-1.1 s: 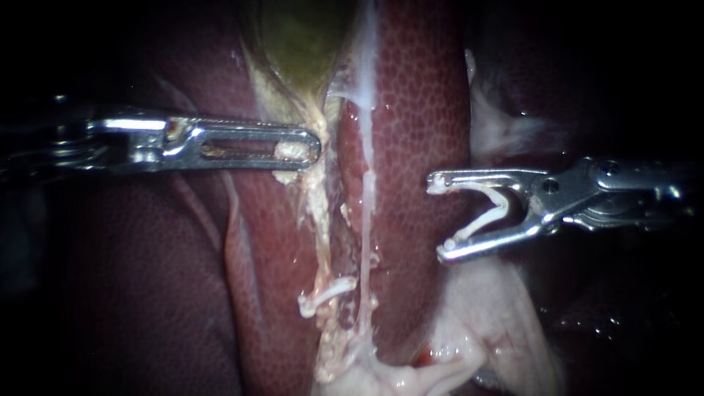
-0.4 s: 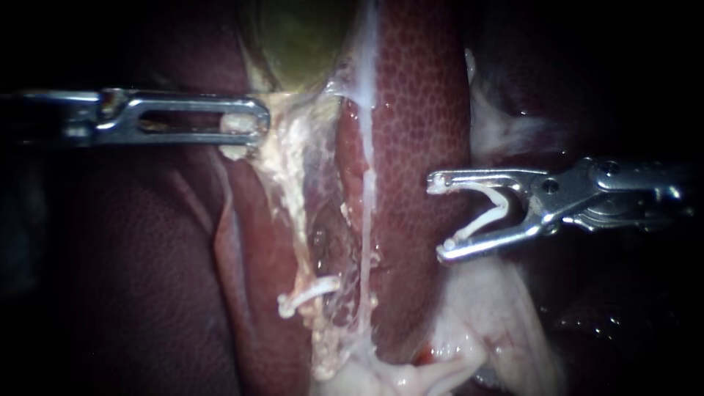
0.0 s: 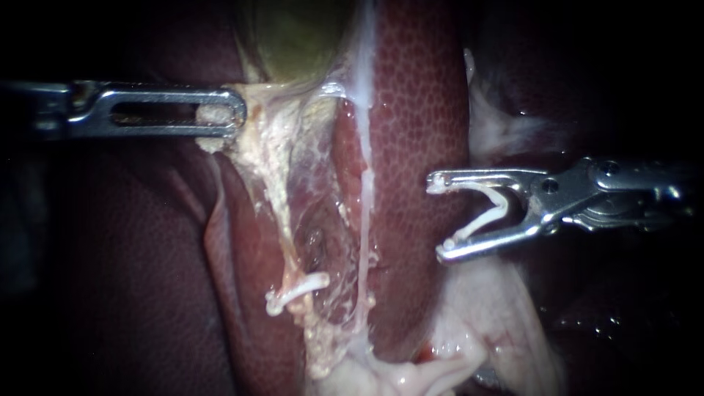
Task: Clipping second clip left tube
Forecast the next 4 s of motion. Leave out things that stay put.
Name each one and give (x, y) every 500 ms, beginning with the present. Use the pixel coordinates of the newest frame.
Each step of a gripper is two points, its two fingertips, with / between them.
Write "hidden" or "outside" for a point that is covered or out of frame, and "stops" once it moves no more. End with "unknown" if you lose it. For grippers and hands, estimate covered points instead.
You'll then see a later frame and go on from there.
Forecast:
white surgical clip: (476, 210) (432, 228) (340, 260) (327, 257) (309, 272) (302, 291) (295, 292) (293, 291) (289, 293)
right gripper: (428, 181)/(438, 256) (388, 197)/(396, 272) (299, 232)/(306, 301) (288, 228)/(290, 298) (275, 242)/(273, 312) (260, 265)/(271, 334) (255, 267)/(264, 333) (252, 278)/(257, 319) (249, 294)/(251, 305)

